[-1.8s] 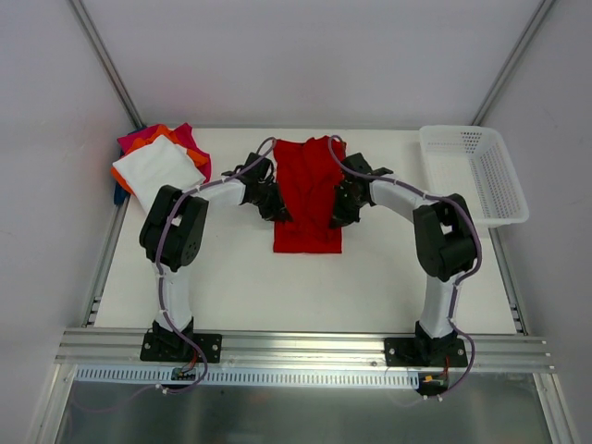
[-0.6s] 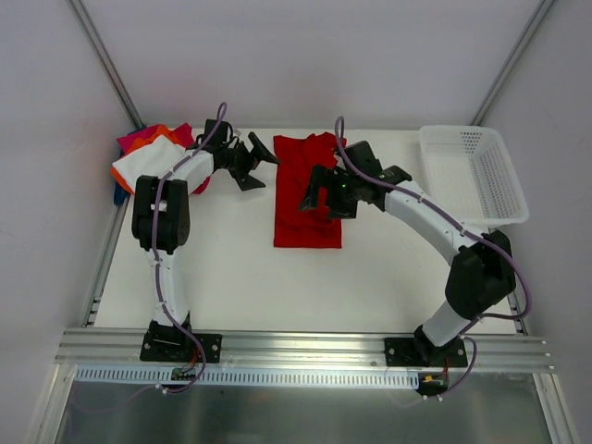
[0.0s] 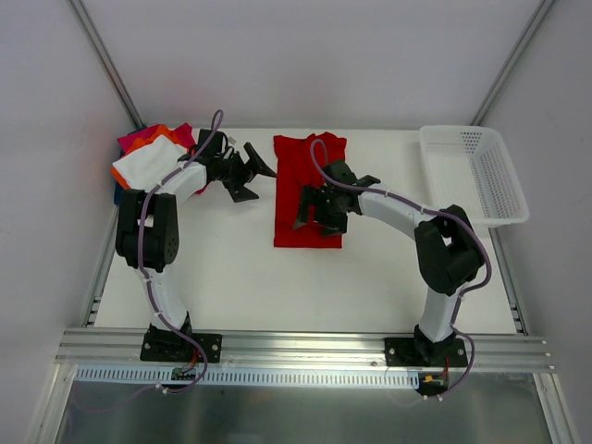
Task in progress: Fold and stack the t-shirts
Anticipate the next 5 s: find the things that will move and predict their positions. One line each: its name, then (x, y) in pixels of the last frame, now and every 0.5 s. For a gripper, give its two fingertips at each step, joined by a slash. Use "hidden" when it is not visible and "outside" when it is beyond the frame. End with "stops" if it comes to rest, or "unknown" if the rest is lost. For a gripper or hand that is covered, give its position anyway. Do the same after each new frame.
robot's left gripper: (259, 196)/(276, 176) (257, 199)/(275, 180) (257, 199)/(275, 180) (255, 217)/(275, 198) (271, 260)/(289, 244) (272, 252)/(287, 235) (280, 241)/(289, 230) (281, 239)/(283, 238) (278, 240)/(279, 239) (277, 221)/(278, 220) (291, 182)/(292, 181)
robot's right gripper: (295, 227)/(322, 234) (297, 216)/(323, 224) (309, 172)/(331, 183) (345, 177)/(371, 189) (349, 238)/(373, 249) (338, 231)/(358, 242) (320, 220)/(339, 231) (329, 230)/(333, 233) (331, 246)/(331, 246) (332, 231)/(332, 231) (336, 198)/(336, 198)

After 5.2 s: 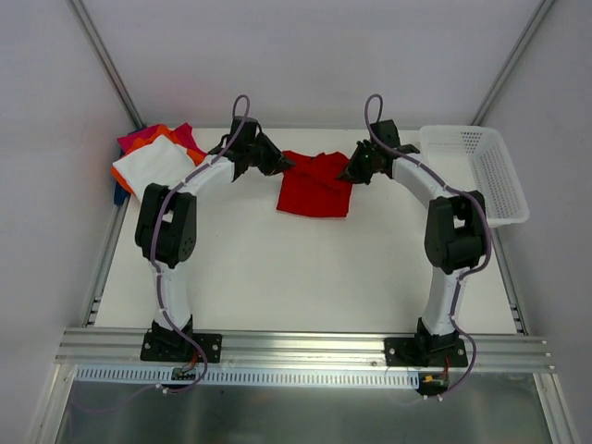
red t-shirt: (315, 184) (317, 180) (320, 181) (321, 181) (321, 181) (321, 181) (330, 173) (327, 169) (328, 169) (329, 169) (338, 165)
robot's left gripper: (293, 166)/(293, 165) (285, 165)/(300, 149) (261, 157)/(279, 140) (254, 192)/(274, 175) (279, 236)/(299, 214) (300, 215)/(316, 191) (300, 193)/(312, 170) (282, 172)/(290, 158) (284, 188)/(302, 167) (287, 196)/(305, 175) (313, 174)/(319, 167)
robot's right gripper: (339, 179)/(339, 179) (334, 164)/(353, 181) (351, 180)/(376, 195) (371, 185)/(399, 201) (376, 203)/(405, 219) (387, 213)/(417, 228) (398, 217)/(428, 233) (399, 220)/(430, 236) (397, 222)/(427, 237) stops

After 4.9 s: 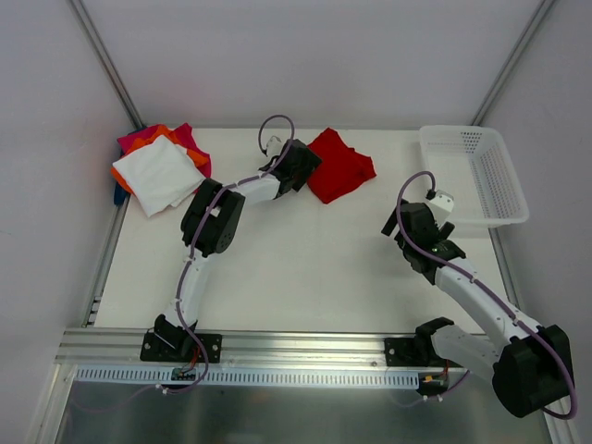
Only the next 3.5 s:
red t-shirt: (336, 166) (338, 159) (278, 161) (238, 165) (203, 169) (182, 163) (173, 162) (174, 172)
robot's left gripper: (306, 179)/(320, 162) (317, 163)/(318, 163) (249, 155)/(250, 155) (230, 144)/(231, 144) (186, 152)/(187, 151) (167, 141)/(168, 141) (150, 139)/(151, 139) (114, 158)/(145, 154)
robot's right gripper: (394, 223)/(424, 239) (397, 224)/(426, 240) (395, 224)/(424, 240) (391, 224)/(419, 240) (390, 225)/(418, 241) (388, 227)/(416, 243) (385, 230)/(414, 245) (385, 231)/(413, 246)

